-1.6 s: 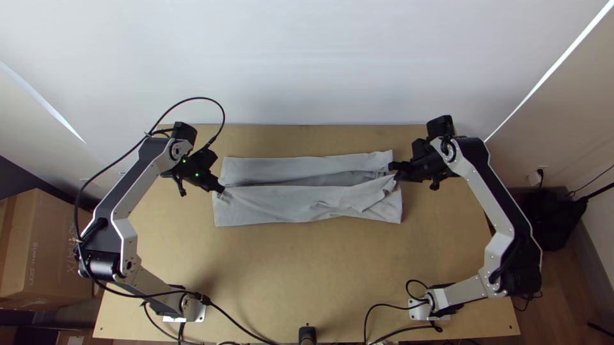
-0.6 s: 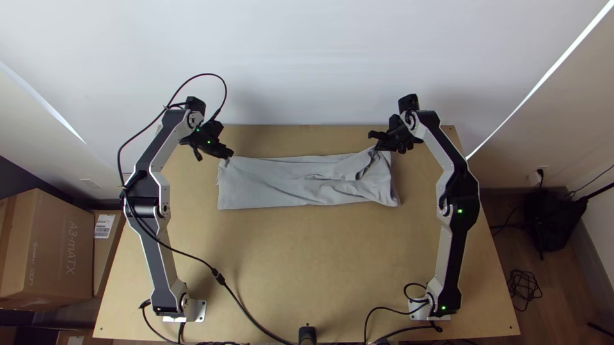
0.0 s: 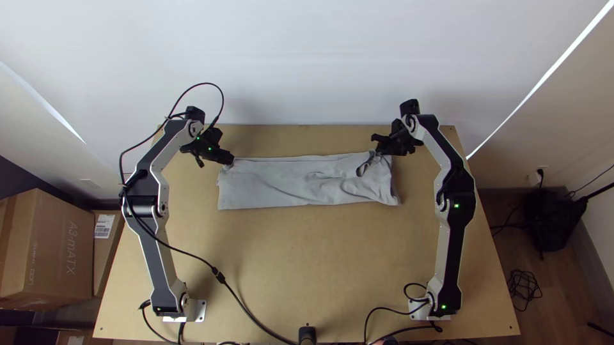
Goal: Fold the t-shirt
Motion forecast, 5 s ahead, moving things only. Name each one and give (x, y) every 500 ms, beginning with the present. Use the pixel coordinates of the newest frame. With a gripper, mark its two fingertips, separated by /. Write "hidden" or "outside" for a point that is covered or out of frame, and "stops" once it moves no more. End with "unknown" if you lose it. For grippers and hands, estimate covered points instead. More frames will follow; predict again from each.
grey t-shirt: (309, 180) (309, 180) (309, 180) (309, 180) (302, 181) (270, 183) (265, 180) (288, 178) (298, 180) (303, 180) (303, 180)
robot's left gripper: (219, 160)/(237, 165) (210, 156)/(228, 161) (213, 170)/(229, 171) (223, 173)/(239, 175) (234, 177)/(250, 179) (178, 188)/(193, 183) (205, 157)/(223, 159) (266, 160)/(284, 164) (303, 158)/(322, 165) (337, 159)/(354, 171) (264, 107)/(285, 113)
robot's right gripper: (369, 148)/(388, 154) (395, 130)/(414, 140) (410, 101)/(415, 124) (420, 91)/(421, 116) (422, 92)/(423, 117) (417, 102)/(419, 127) (415, 105)/(417, 129) (416, 109)/(418, 132) (407, 128)/(412, 150) (375, 151)/(388, 167) (345, 155)/(362, 167)

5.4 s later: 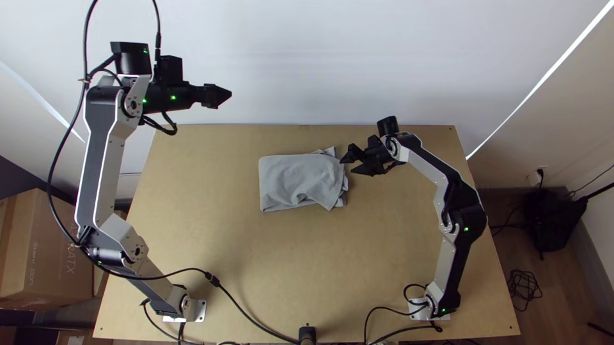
grey t-shirt: (303, 180) (303, 180) (304, 178) (305, 176) (305, 176) (305, 176) (310, 175) (331, 170) (361, 163) (415, 159) (440, 165)
robot's left gripper: (213, 93)/(236, 95) (192, 92)/(216, 92) (178, 93)/(203, 92) (174, 95)/(199, 93) (172, 94)/(197, 93) (166, 96)/(192, 95) (156, 97)/(183, 95) (157, 97)/(184, 95) (158, 97)/(185, 95) (165, 97)/(191, 97) (164, 98)/(191, 98)
robot's right gripper: (336, 160)/(352, 171) (332, 160)/(348, 171) (330, 133)/(345, 144) (332, 137)/(347, 148) (339, 158)/(353, 170) (317, 169)/(333, 177) (327, 159)/(343, 169) (347, 161)/(362, 171) (379, 150)/(392, 163) (444, 154)/(453, 173) (469, 159)/(480, 179)

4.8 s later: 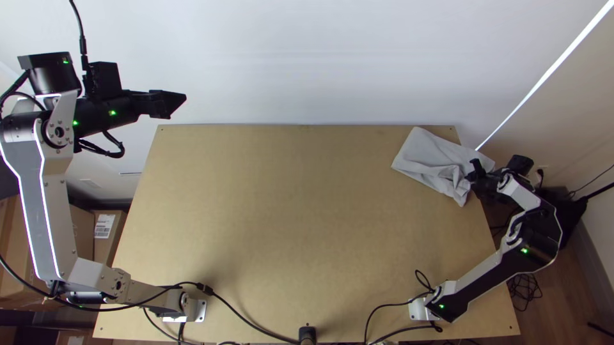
robot's left gripper: (164, 98)/(191, 98) (164, 98)/(191, 98) (164, 99)/(191, 100) (162, 99)/(189, 100) (129, 103)/(160, 102) (87, 121)/(126, 120) (86, 160)/(127, 157) (137, 199)/(170, 198) (175, 211)/(200, 211) (174, 211)/(200, 211) unknown
robot's right gripper: (462, 166)/(470, 186) (467, 140)/(483, 158) (461, 134)/(480, 151) (461, 162)/(481, 178) (478, 160)/(508, 171) (580, 98)/outside (527, 157)/(583, 165) (444, 200)/(484, 196) (403, 210)/(431, 206) (403, 210)/(430, 207) unknown

